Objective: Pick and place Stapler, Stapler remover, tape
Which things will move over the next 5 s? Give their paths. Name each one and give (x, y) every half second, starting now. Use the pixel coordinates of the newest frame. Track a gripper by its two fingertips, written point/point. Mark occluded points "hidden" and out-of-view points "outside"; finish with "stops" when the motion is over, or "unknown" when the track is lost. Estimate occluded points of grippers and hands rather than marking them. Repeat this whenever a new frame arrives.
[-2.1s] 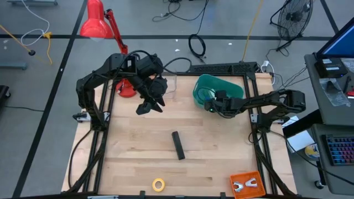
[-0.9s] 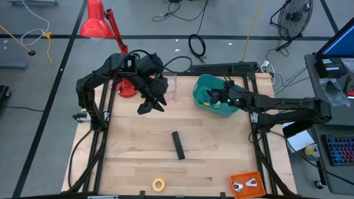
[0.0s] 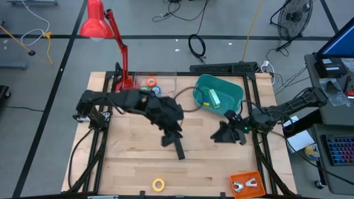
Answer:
robot's left gripper: (181, 130)/(182, 136) (178, 150)/(181, 154) (181, 150)/(181, 156) (175, 130)/(172, 136) (176, 126)/(172, 130) (180, 123)/(178, 128) (178, 123)/(179, 128) (168, 130)/(172, 134) (168, 131)/(175, 140) (184, 135)/(175, 147) (180, 130)/(170, 140)
robot's right gripper: (214, 141)/(211, 138) (223, 155)/(219, 151) (226, 144)/(223, 138) (222, 139)/(221, 134) (218, 139)/(218, 134) (217, 137)/(217, 132) (217, 137)/(217, 132) (217, 137)/(217, 133) (218, 142)/(217, 136) stops

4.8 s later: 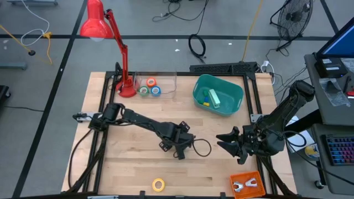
black stapler: (178, 145) (178, 146) (178, 148) (179, 151) (181, 156) (186, 161) (191, 163) stops
robot's left gripper: (182, 132)/(172, 142) (176, 135)/(170, 142) (169, 142)/(167, 147) (167, 153)/(166, 157) (173, 158)/(172, 162) (175, 161)/(175, 165) (181, 164)/(181, 168) stops
robot's right gripper: (218, 142)/(217, 137) (218, 142)/(217, 137) (218, 142)/(217, 137) (219, 151)/(216, 145) (212, 159)/(211, 154) (205, 153)/(203, 148) (199, 156)/(197, 152) (195, 165)/(193, 160) (194, 162)/(192, 157) (195, 163)/(193, 159) (195, 163)/(194, 160)

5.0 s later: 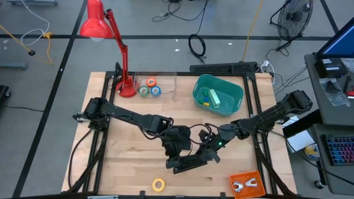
black stapler: (190, 164) (190, 164) (189, 164) (188, 148) (195, 113) (217, 94) (222, 96) (223, 97) stops
robot's left gripper: (180, 165)/(180, 169) (178, 162)/(178, 168) (175, 153)/(175, 160) (157, 134)/(158, 141) (148, 116)/(150, 124) (147, 115)/(147, 123) (136, 123)/(137, 130) (138, 125)/(140, 131) (137, 126)/(139, 132) (137, 127)/(139, 133) (137, 129)/(138, 135)
robot's right gripper: (195, 163)/(194, 160) (197, 167)/(196, 165) (198, 169)/(197, 167) (192, 159)/(192, 157) (193, 110)/(197, 108) (218, 99)/(223, 98) (223, 100)/(228, 99) (223, 101)/(227, 100) (224, 99)/(228, 98) (223, 103)/(228, 102) (224, 103)/(228, 102)

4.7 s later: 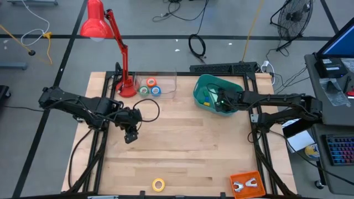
robot's left gripper: (137, 128)/(138, 134) (137, 129)/(138, 135) (136, 130)/(138, 136) (138, 129)/(140, 136) (148, 130)/(148, 137) (156, 149)/(157, 156) (163, 166)/(164, 174) (157, 176)/(157, 184) stops
robot's right gripper: (224, 103)/(228, 102) (224, 103)/(229, 102) (224, 103)/(229, 102) (219, 95)/(223, 95) (208, 88)/(209, 87) (211, 127)/(209, 124) (223, 147)/(220, 143) stops

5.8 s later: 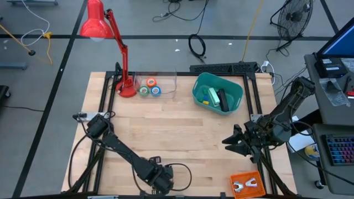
yellow tape roll: hidden hidden hidden (175, 165) (188, 133) (187, 112) (182, 95) stops
robot's left gripper: (160, 175)/(161, 182) (158, 177)/(158, 185) (155, 176)/(155, 182) (168, 169)/(168, 170) (190, 130)/(191, 131) (192, 110)/(192, 111) (182, 88)/(182, 89) (185, 91)/(185, 92) stops
robot's right gripper: (226, 147)/(223, 143) (226, 148)/(223, 143) (226, 147)/(223, 143) (225, 145)/(223, 141) (216, 129)/(214, 125) (198, 113)/(197, 110) (192, 103)/(191, 100) (187, 99)/(185, 94) (185, 99)/(183, 95) (187, 103)/(184, 98) (186, 103)/(184, 98)

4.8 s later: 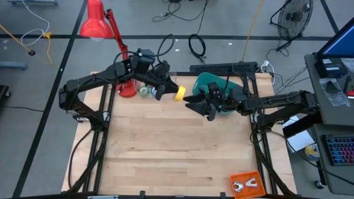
yellow tape roll: (180, 93) (183, 96) (186, 96) (187, 88) (189, 79) (188, 73) (179, 74) (169, 75) (168, 77) (168, 80) (169, 81)
robot's left gripper: (181, 91)/(181, 92) (184, 94)/(184, 95) (188, 96)/(188, 96) (188, 97)/(188, 98) (168, 78)/(169, 79) (156, 83)/(157, 85) (162, 88)/(162, 90) (160, 86)/(161, 88) (158, 88)/(159, 90) (158, 87)/(159, 89) (157, 86)/(157, 88)
robot's right gripper: (186, 104)/(184, 99) (186, 102)/(184, 97) (185, 101)/(184, 96) (184, 100)/(184, 99) (184, 92)/(184, 91) (183, 74)/(183, 74) (165, 75)/(166, 75) (164, 78)/(164, 78) (167, 81)/(167, 80) (168, 89)/(169, 88) (166, 86)/(166, 85)

